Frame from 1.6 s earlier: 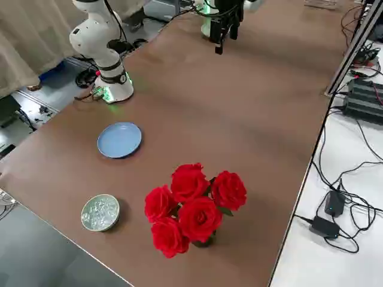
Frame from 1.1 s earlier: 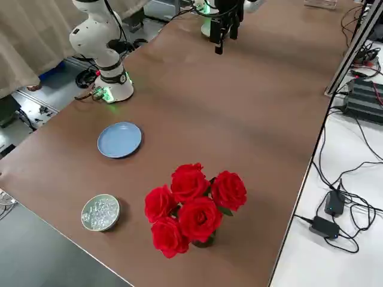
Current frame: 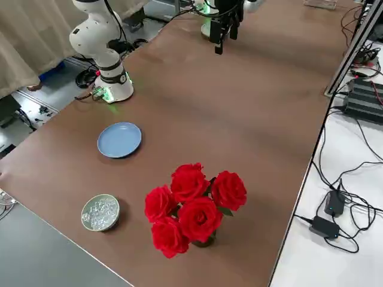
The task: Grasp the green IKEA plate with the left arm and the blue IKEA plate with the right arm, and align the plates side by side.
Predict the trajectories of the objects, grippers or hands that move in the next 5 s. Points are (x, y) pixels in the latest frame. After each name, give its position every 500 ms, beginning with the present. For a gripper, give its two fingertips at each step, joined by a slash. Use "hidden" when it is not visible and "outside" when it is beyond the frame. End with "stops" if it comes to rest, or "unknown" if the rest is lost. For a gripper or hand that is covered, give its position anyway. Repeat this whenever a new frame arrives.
green plate: (216, 30) (216, 30) (216, 30) (216, 30) (216, 30) (216, 30) (216, 30) (216, 30) (216, 30) (225, 32) (236, 35)
blue plate: (120, 140) (120, 140) (120, 140) (120, 140) (120, 140) (120, 140) (120, 140) (120, 140) (120, 140) (129, 136) (141, 132)
left gripper: (218, 53)/(233, 39) (220, 47)/(235, 33) (219, 43)/(234, 29) (212, 50)/(225, 36) (199, 64)/(204, 54) (186, 79)/(183, 72) (167, 99)/(163, 93) (146, 121)/(142, 113) (126, 142)/(122, 134) (133, 144)/(130, 137) (147, 141)/(145, 136)
right gripper: outside outside outside outside outside (226, 15)/(235, 8) (224, 21)/(233, 14) (221, 28)/(230, 22) (218, 34)/(227, 29) (229, 39)/(235, 34) (242, 42)/(246, 39)

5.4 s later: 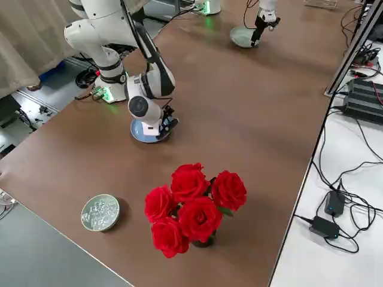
green plate: (245, 37) (248, 38) (251, 39) (252, 40) (252, 41) (254, 47) (255, 50) (252, 54) (246, 56) stops
blue plate: (150, 128) (160, 121) (169, 113) (181, 102) (193, 90) (200, 82) (204, 79) (206, 78) (207, 77) stops
left gripper: (159, 138)/(157, 135) (171, 130)/(169, 127) (184, 122)/(182, 119) (197, 110)/(195, 108) (208, 98)/(207, 96) (215, 91)/(213, 88) (217, 88)/(216, 85) stops
right gripper: (253, 45)/(254, 43) (252, 47)/(254, 45) (252, 49)/(254, 47) (250, 52)/(252, 48) (247, 55)/(249, 51) (249, 60)/(251, 56) (245, 63)/(247, 59) (238, 64)/(241, 60) (230, 64)/(232, 61) (226, 63)/(228, 60) (226, 59)/(230, 55)

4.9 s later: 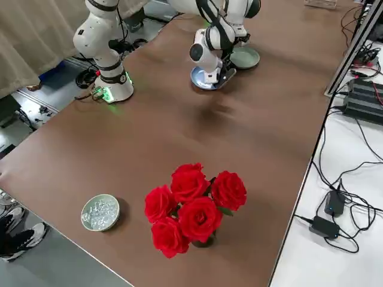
blue plate: (208, 78) (212, 80) (216, 83) (219, 81) (222, 79) (225, 78) (227, 77) stops
left gripper: (216, 87)/(214, 84) (219, 85)/(216, 81) (222, 83)/(218, 78) (225, 81)/(220, 76) (227, 80)/(223, 75) (230, 79)/(226, 74) (231, 77)/(227, 73) (232, 76)/(228, 72) (232, 76)/(228, 72) (233, 74)/(229, 69) (238, 69)/(233, 61)
right gripper: (224, 62)/(227, 59) (234, 48)/(239, 41) (245, 33)/(250, 24) outside outside outside outside outside outside outside outside

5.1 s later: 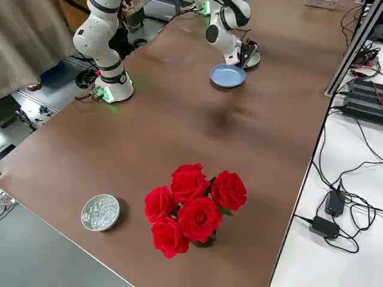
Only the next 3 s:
left gripper: (239, 68)/(233, 60) (243, 74)/(239, 65) (248, 81)/(245, 71) (232, 79)/(238, 65) (219, 72)/(231, 57) (214, 63)/(227, 48) (212, 55)/(226, 41)

